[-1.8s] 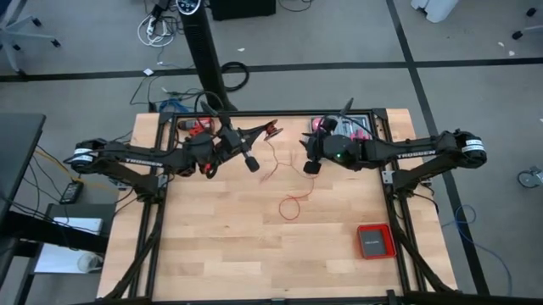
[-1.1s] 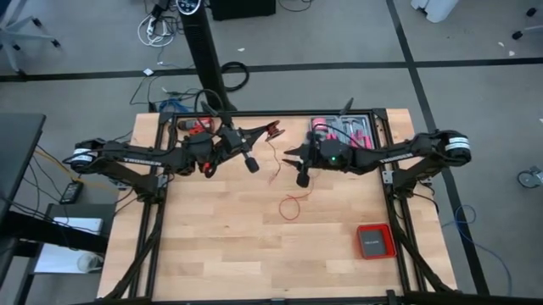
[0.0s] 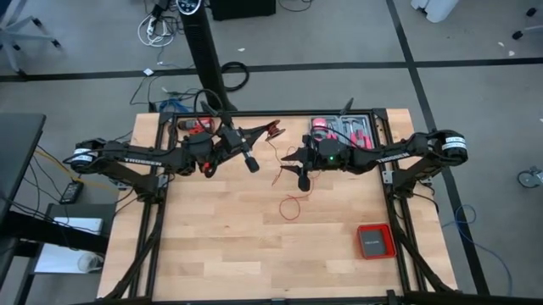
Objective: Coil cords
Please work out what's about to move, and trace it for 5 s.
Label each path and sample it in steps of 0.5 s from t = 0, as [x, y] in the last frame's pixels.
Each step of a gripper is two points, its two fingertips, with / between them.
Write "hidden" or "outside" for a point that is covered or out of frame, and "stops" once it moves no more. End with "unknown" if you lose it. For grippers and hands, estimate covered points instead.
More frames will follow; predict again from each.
red wire spool: [274, 130] [273, 129] [273, 127] [272, 125] [272, 128] [273, 133] [269, 137] [264, 140] [263, 139] [265, 136] [267, 132]
thin red wire: [291, 181] [291, 181] [291, 180] [291, 180] [293, 178] [296, 176] [296, 171] [293, 168] [290, 170] [283, 174] [277, 177]
robot's left gripper: [266, 128]/[266, 128] [265, 126]/[265, 126] [264, 124]/[264, 124] [263, 121]/[263, 121] [264, 123]/[264, 123] [266, 129]/[266, 129] [264, 137]/[264, 137] [258, 138]/[258, 138] [258, 137]/[258, 137] [259, 133]/[259, 133] [261, 131]/[261, 131]
robot's right gripper: [281, 166]/[281, 160] [279, 164]/[279, 159] [279, 163]/[279, 159] [279, 162]/[280, 159] [281, 158]/[281, 158] [295, 141]/[295, 141] [306, 130]/[306, 130] [304, 139]/[304, 139] [302, 142]/[302, 142] [293, 151]/[293, 151] [266, 160]/[266, 160]

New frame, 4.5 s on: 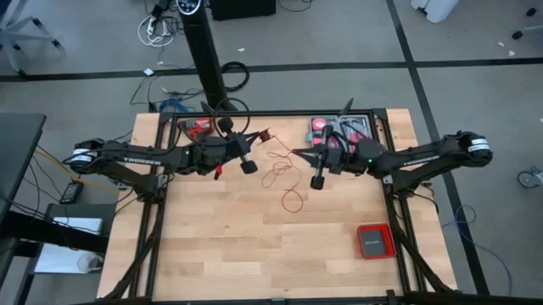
red wire spool: [265, 136] [267, 132] [274, 136] [274, 135] [272, 133] [268, 132] [268, 135] [275, 137] [281, 139] [277, 140] [274, 141]
robot's left gripper: [259, 133]/[259, 133] [261, 131]/[261, 131] [267, 134]/[267, 134] [267, 132]/[267, 132] [266, 131]/[266, 131] [261, 129]/[261, 129] [263, 137]/[263, 137] [269, 137]/[269, 137] [274, 138]/[274, 138] [270, 137]/[270, 137] [267, 138]/[267, 138]
robot's right gripper: [293, 151]/[293, 151] [266, 160]/[266, 160] [267, 148]/[267, 148] [266, 153]/[266, 153] [265, 151]/[265, 151] [267, 157]/[267, 157] [264, 159]/[264, 159] [266, 152]/[266, 152] [268, 148]/[268, 148] [278, 143]/[278, 143] [278, 154]/[279, 150]

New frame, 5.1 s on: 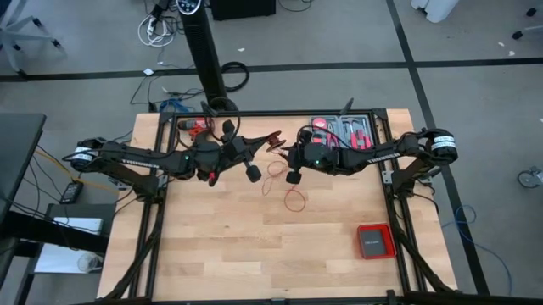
red wire spool: [274, 141] [276, 140] [275, 140] [275, 139] [274, 141] [274, 150] [270, 158] [261, 154] [254, 150] [250, 146] [253, 142]
thin red wire: [283, 180] [283, 180] [283, 180] [284, 181] [288, 179] [297, 172] [307, 162] [309, 160] [308, 163] [299, 169] [283, 177]
robot's left gripper: [267, 138]/[267, 138] [268, 137]/[268, 137] [267, 137]/[268, 137] [268, 136]/[268, 136] [268, 136]/[268, 136] [265, 142]/[265, 142] [267, 158]/[267, 158] [256, 152]/[256, 152] [247, 147]/[247, 147] [246, 144]/[246, 144] [247, 138]/[247, 138]
robot's right gripper: [279, 154]/[280, 150] [282, 159]/[283, 155] [287, 160]/[288, 156] [290, 161]/[290, 157] [292, 159]/[293, 158] [312, 145]/[312, 145] [327, 134]/[327, 134] [329, 131]/[329, 131] [326, 136]/[326, 136] [310, 155]/[310, 155] [287, 173]/[287, 173]

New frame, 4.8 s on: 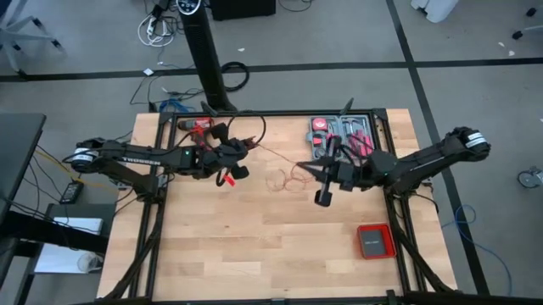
red wire spool: [249, 143] [260, 139] [271, 135] [277, 135] [278, 137] [277, 134] [277, 135] [279, 138] [280, 138] [280, 143] [274, 146]
thin red wire: [287, 174] [278, 183] [268, 192] [266, 196] [268, 196] [269, 198] [271, 196] [275, 184] [272, 175] [277, 174] [283, 169]
robot's left gripper: [246, 141]/[246, 141] [251, 133]/[251, 133] [265, 130]/[265, 130] [272, 137]/[272, 137] [272, 135]/[272, 135] [270, 131]/[270, 131] [271, 132]/[271, 132] [272, 135]/[272, 135] [273, 135]/[273, 135] [274, 141]/[274, 141] [266, 144]/[266, 144]
robot's right gripper: [298, 164]/[298, 164] [273, 184]/[273, 184] [267, 194]/[267, 194] [272, 199]/[272, 199] [275, 195]/[275, 195] [277, 202]/[277, 202] [279, 187]/[279, 187] [280, 160]/[280, 160] [282, 148]/[282, 148] [297, 146]/[297, 146] [316, 133]/[316, 133]

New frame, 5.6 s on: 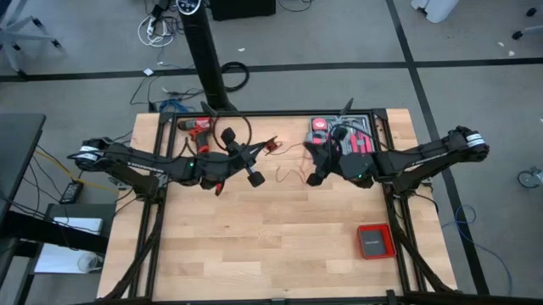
red wire spool: [271, 146] [277, 147] [281, 151] [282, 154] [279, 149] [281, 147] [281, 147] [282, 148] [276, 142] [275, 135] [276, 133]
thin red wire: [294, 165] [291, 172] [295, 171] [297, 169] [291, 169] [281, 184] [281, 183] [281, 182] [276, 182] [271, 177] [267, 173]
robot's left gripper: [265, 143]/[265, 143] [271, 144]/[271, 144] [280, 151]/[280, 151] [276, 151]/[276, 151] [273, 146]/[273, 146] [276, 144]/[276, 144] [280, 148]/[280, 148] [275, 146]/[275, 146] [268, 140]/[268, 140] [267, 132]/[267, 132] [269, 132]/[269, 132]
robot's right gripper: [304, 143]/[304, 143] [293, 157]/[293, 157] [309, 142]/[309, 142] [318, 134]/[318, 134] [299, 153]/[299, 153] [279, 164]/[279, 164] [277, 165]/[278, 162] [285, 164]/[286, 161] [284, 162]/[285, 159] [279, 164]/[279, 161] [283, 156]/[284, 154]

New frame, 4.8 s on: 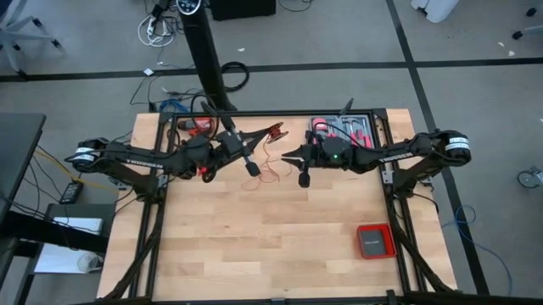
red wire spool: [276, 132] [276, 134] [276, 134] [275, 132] [275, 132] [276, 133] [276, 133] [275, 133] [274, 132] [275, 143] [267, 160]
thin red wire: [266, 170] [268, 177] [268, 177] [268, 176] [268, 175] [269, 179] [270, 178] [273, 175] [281, 170] [288, 167] [294, 165]
robot's left gripper: [268, 131]/[268, 131] [269, 133]/[269, 133] [267, 130]/[267, 130] [266, 129]/[266, 129] [267, 130]/[267, 130] [267, 131]/[267, 131] [267, 131]/[267, 131] [267, 130]/[267, 130] [263, 129]/[263, 129] [269, 141]/[269, 141] [266, 160]/[266, 160]
robot's right gripper: [281, 159]/[282, 157] [282, 162]/[282, 160] [278, 166]/[277, 162] [267, 170]/[266, 166] [263, 169]/[263, 162] [263, 170]/[262, 163] [262, 170]/[262, 167] [269, 169]/[269, 169] [285, 170]/[285, 170] [309, 155]/[309, 155] [325, 141]/[325, 141]

